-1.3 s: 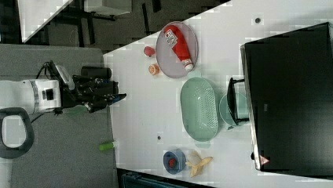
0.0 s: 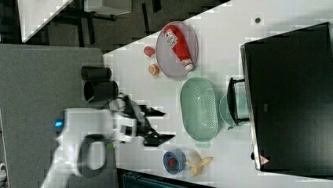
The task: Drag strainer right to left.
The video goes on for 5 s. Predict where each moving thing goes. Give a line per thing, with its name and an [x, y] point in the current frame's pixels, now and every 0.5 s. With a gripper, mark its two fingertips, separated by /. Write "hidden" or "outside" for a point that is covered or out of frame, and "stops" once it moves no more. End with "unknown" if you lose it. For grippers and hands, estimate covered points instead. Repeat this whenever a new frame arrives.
green oval strainer: [199, 109] [199, 109] [197, 109] [193, 109] [188, 109] [179, 110] [169, 112] [159, 112] [149, 111] [144, 112] [140, 114]
robot gripper: [166, 114]/[175, 136] [181, 102]/[188, 124] [189, 97]/[194, 118] [187, 99]/[191, 120] [184, 102]/[187, 122] [175, 103]/[178, 122] [166, 105]/[168, 123] [157, 104]/[159, 122] [149, 103]/[150, 120] [141, 106]/[142, 123] [132, 109]/[134, 126]

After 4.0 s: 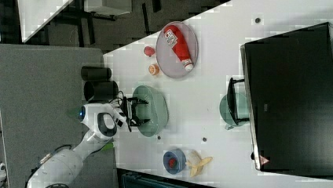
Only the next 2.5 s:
green oval strainer: [149, 111] [144, 112] [140, 114] [135, 116] stops
robot gripper: [149, 103]/[150, 120] [141, 106]/[142, 123] [132, 109]/[134, 126] [123, 111]/[125, 128] [109, 100]/[118, 123] [97, 92]/[111, 119]

